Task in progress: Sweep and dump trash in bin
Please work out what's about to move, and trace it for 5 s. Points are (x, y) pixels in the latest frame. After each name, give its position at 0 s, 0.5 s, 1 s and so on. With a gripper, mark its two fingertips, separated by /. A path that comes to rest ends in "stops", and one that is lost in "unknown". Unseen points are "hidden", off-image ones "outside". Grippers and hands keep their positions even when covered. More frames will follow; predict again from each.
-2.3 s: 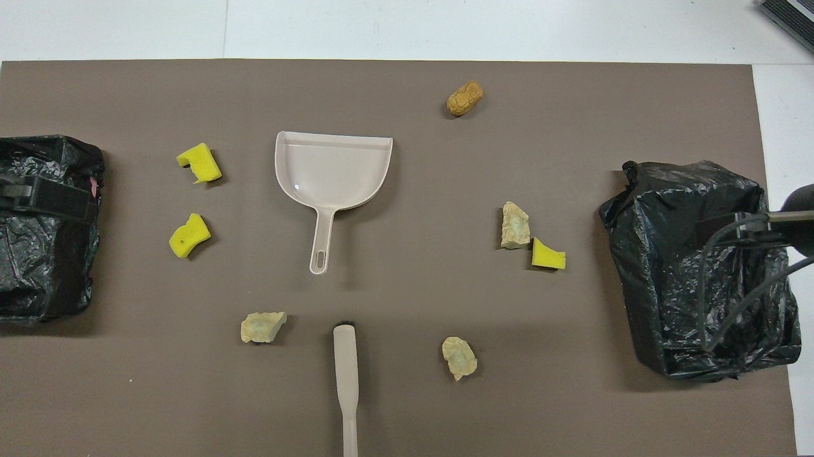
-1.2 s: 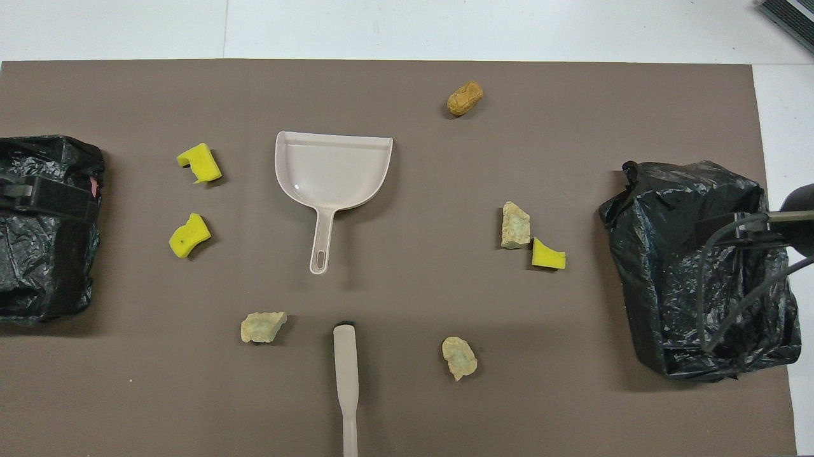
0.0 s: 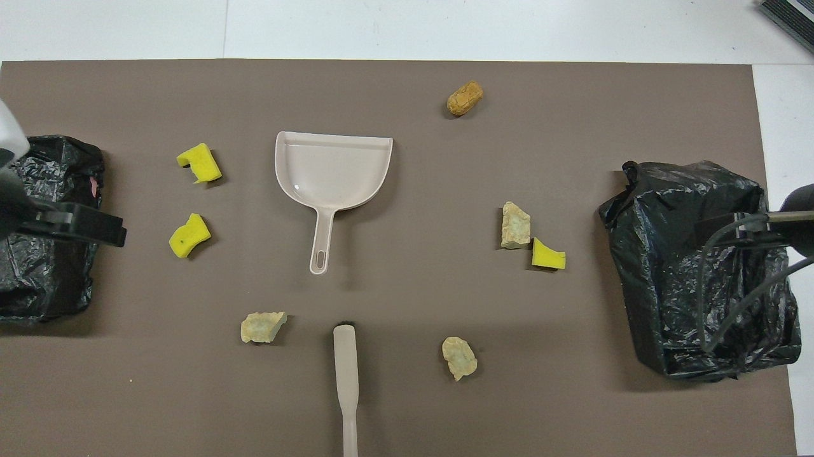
beige hand brush: (347, 399) (347, 399) (347, 399) (347, 399) (347, 399) (309, 380) (259, 355) (216, 289) (178, 217) (153, 176) (138, 153)
pale croissant piece: (263, 328) (263, 328) (263, 328) (263, 328) (263, 328) (258, 325) (250, 320) (226, 298) (211, 281) stops
robot's left gripper: (197, 291)/(127, 279) (310, 379)/(250, 370) (356, 424)/(303, 413) (363, 448)/(319, 438) (353, 447)/(333, 443) (325, 430)/(311, 426) (253, 392)/(239, 389) (203, 320)/(190, 318) (165, 256)/(151, 251) (121, 199)/(109, 191) (108, 186)/(97, 177)
robot's right gripper: (765, 241)/(695, 241) (764, 247)/(695, 246) (764, 248)/(695, 248) (765, 248)/(695, 248) (745, 242)/(677, 244) (647, 208)/(587, 208) (545, 212)/(488, 203) (417, 240)/(364, 226) (354, 242)/(305, 231) (346, 248)/(302, 242) (342, 240)/(307, 236)

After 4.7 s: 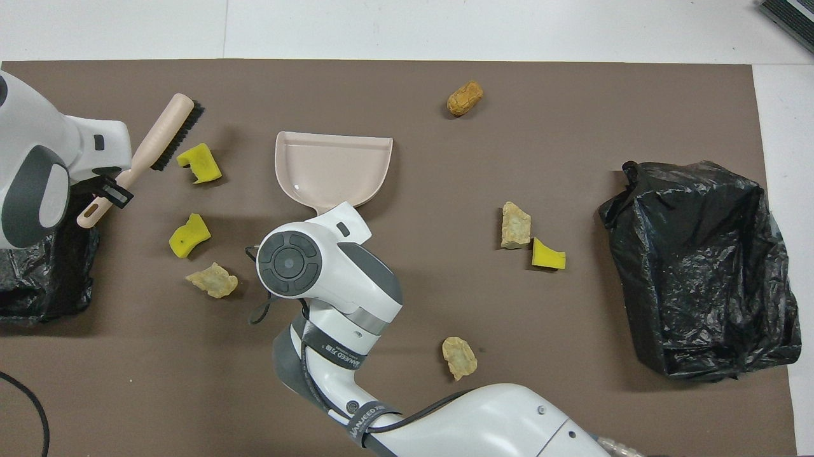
beige dustpan: (332, 190) (332, 190) (363, 151) (378, 149) (414, 175) (387, 205) (375, 212) (365, 211) stops
beige hand brush: (142, 157) (134, 150) (156, 221) (153, 228) (130, 263) (167, 278) (199, 273) (316, 266) (291, 297) (225, 323) (216, 322)
yellow-green sponge piece: (200, 163) (200, 163) (223, 214) (224, 216) (224, 216) (226, 213) (240, 204) (312, 172) (327, 213) (313, 241) (313, 241)
yellow-green sponge piece: (189, 235) (189, 235) (191, 245) (191, 245) (191, 245) (201, 239) (218, 230) hidden hidden (240, 245) (221, 246)
pale croissant piece: (211, 281) (211, 281) (211, 281) (211, 281) (211, 281) (216, 281) (228, 282) hidden hidden (244, 277) (242, 280)
robot's left gripper: (106, 184)/(94, 175) (113, 204)/(103, 195) (125, 251)/(116, 242) (115, 283)/(100, 278) (129, 324)/(112, 326) (187, 315)/(173, 320) (259, 293)/(246, 297) (326, 301)/(313, 302) (298, 332)/(283, 333) (243, 355)/(228, 360) (242, 351)/(228, 358)
robot's right gripper: (342, 246)/(301, 241) (338, 232)/(320, 232) (390, 199)/(373, 205) (464, 191)/(454, 204) (467, 181)/(465, 197) (431, 199)/(431, 216) (426, 198)/(426, 214) (419, 199)/(419, 215) stops

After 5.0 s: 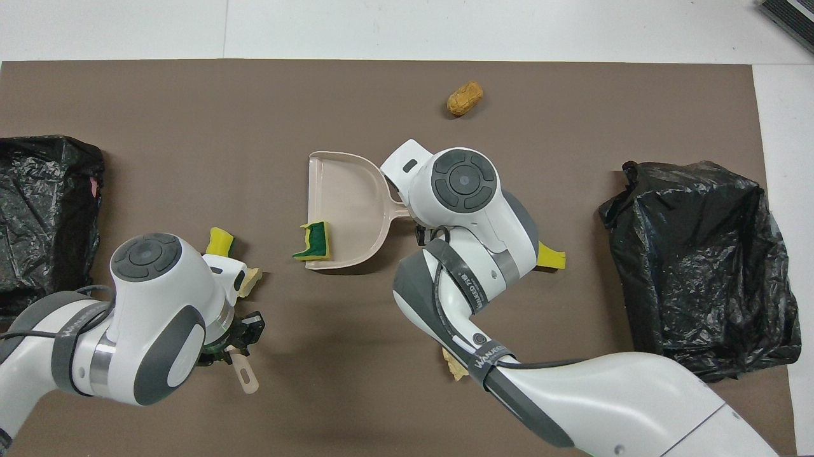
beige dustpan: (365, 209) (365, 209) (365, 209) (368, 207) (393, 197) (462, 183) (545, 172) (645, 186) (749, 250) (795, 287) (801, 293)
beige hand brush: (216, 322) (275, 275) (335, 261) (332, 304) (309, 394) (278, 418) (277, 414) (278, 410) (283, 404) (287, 398) (287, 396)
yellow-green sponge piece: (313, 241) (324, 236) (367, 219) (370, 213) (395, 203) (464, 189) (543, 177) (639, 191) (729, 252) (773, 289) (768, 300)
yellow-green sponge piece: (220, 246) (281, 200) (329, 178) (356, 182) (381, 170) (450, 154) (529, 141) (623, 153) (710, 218) (752, 253) (747, 264)
pale croissant piece: (242, 281) (297, 256) (360, 240) (358, 234) (384, 224) (453, 210) (533, 199) (624, 214) (698, 272) (689, 284) (675, 281)
robot's left gripper: (242, 350)/(229, 357) (297, 305)/(284, 309) (362, 289)/(348, 292) (340, 329)/(325, 331) (320, 427)/(304, 428) outside outside (283, 451)/(268, 453) (287, 447)/(272, 448) (309, 403)/(266, 405) (272, 293)/(211, 289)
robot's right gripper: (418, 200)/(418, 216) (418, 200)/(418, 216) (419, 200)/(419, 216) (420, 200)/(420, 216) (448, 190)/(447, 206) (541, 168)/(541, 184) (661, 157)/(662, 174) outside outside outside outside

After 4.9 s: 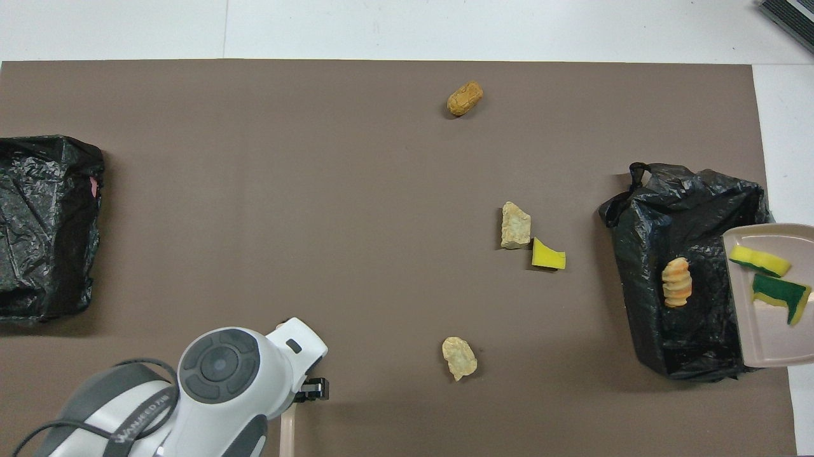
beige dustpan: (801, 294) (801, 290) (728, 262) (654, 235) (565, 194) (461, 178) (359, 190) (326, 195) stops
yellow-green sponge piece: (781, 297) (731, 310) (720, 320) (709, 330) hidden (708, 330) stops
yellow-green sponge piece: (759, 260) (712, 275) (707, 270) (704, 264) hidden (703, 264) stops
robot's left gripper: (284, 324)/(225, 323) (220, 228)/(152, 221) (133, 215)/(53, 205) (125, 213)/(45, 204) (118, 212)/(37, 203) (103, 211)/(24, 202) (104, 211)/(25, 202) (99, 210)/(19, 203) (95, 210)/(15, 203) (96, 211)/(17, 205) (146, 208)/(72, 197)
robot's right gripper: outside outside outside (751, 263)/(742, 282) (636, 242)/(620, 254) (492, 231)/(476, 238) (367, 244)/(350, 247) (338, 237)/(312, 239) (325, 283)/(271, 285) (313, 381)/(258, 387) (318, 438)/(266, 445)

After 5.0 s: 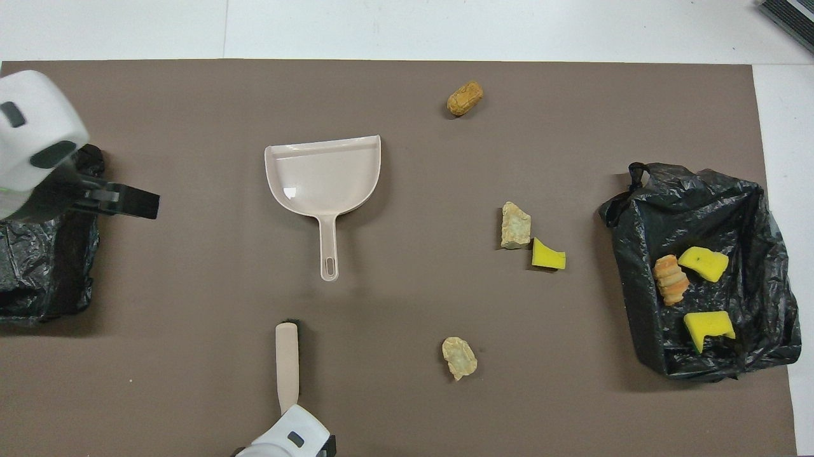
beige dustpan: (324, 196) (324, 196) (324, 196) (324, 196) (324, 197) (325, 197) (324, 189) (320, 217) (318, 237) (317, 252) (316, 258)
beige hand brush: (287, 396) (287, 396) (288, 395) (290, 394) (328, 383) (389, 366) (459, 338) (551, 272) (559, 266) (511, 271) (423, 285)
pale croissant piece: (515, 226) (515, 226) (515, 226) (515, 226) (515, 226) (515, 226) (515, 226) (515, 226) (515, 226) (475, 232) (385, 247)
robot's left gripper: (150, 207)/(77, 196) (282, 209)/(226, 200) (341, 228)/(293, 226) (341, 232)/(300, 232) (335, 237)/(314, 237) (322, 238)/(307, 236) (296, 248)/(282, 239) (270, 263)/(262, 249) (256, 274)/(252, 258) (254, 283)/(251, 267) (256, 284)/(253, 268)
robot's right gripper: (318, 438)/(266, 446) (310, 442)/(273, 448) (297, 440)/(273, 443) (308, 427)/(294, 428) (358, 416)/(345, 415) (422, 394)/(409, 392) (501, 345)/(488, 342) (572, 294)/(558, 293) (551, 293)/(538, 295) (476, 313)/(463, 316) (376, 331)/(363, 335)

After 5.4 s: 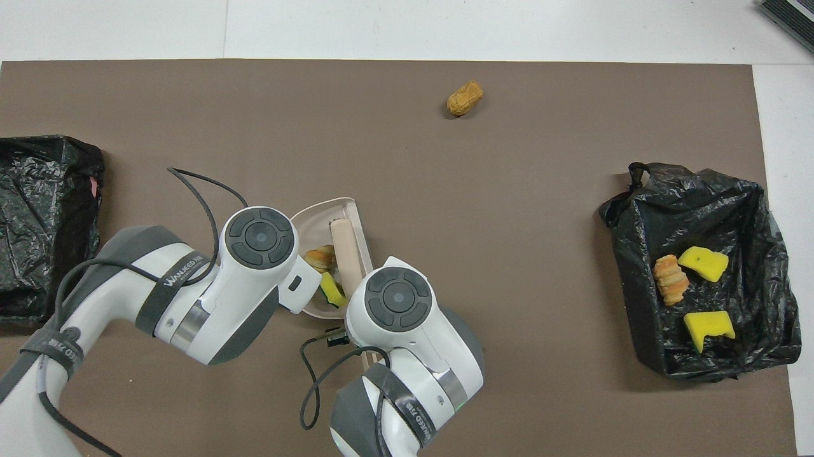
beige hand brush: (357, 296) (426, 324) (447, 346) (457, 391) (420, 327) (389, 303) (394, 278) (442, 243) (493, 182) (509, 135) (496, 140)
small yellow sponge wedge: (331, 289) (392, 308) hidden (448, 374) (400, 308) (368, 282) (351, 270) hidden hidden hidden hidden
pale oval pastry piece: hidden hidden hidden (458, 354) (407, 295) (381, 266) (372, 251) (377, 250) (380, 248) stops
robot's right gripper: (389, 332)/(375, 335) (423, 374)/(408, 371) (450, 432)/(437, 424) (444, 434)/(432, 425) (402, 362)/(391, 354) (366, 328)/(354, 321) (388, 318)/(375, 313) (470, 264)/(456, 263) (534, 194)/(521, 197) (532, 152)/(520, 159) (510, 173)/(499, 180)

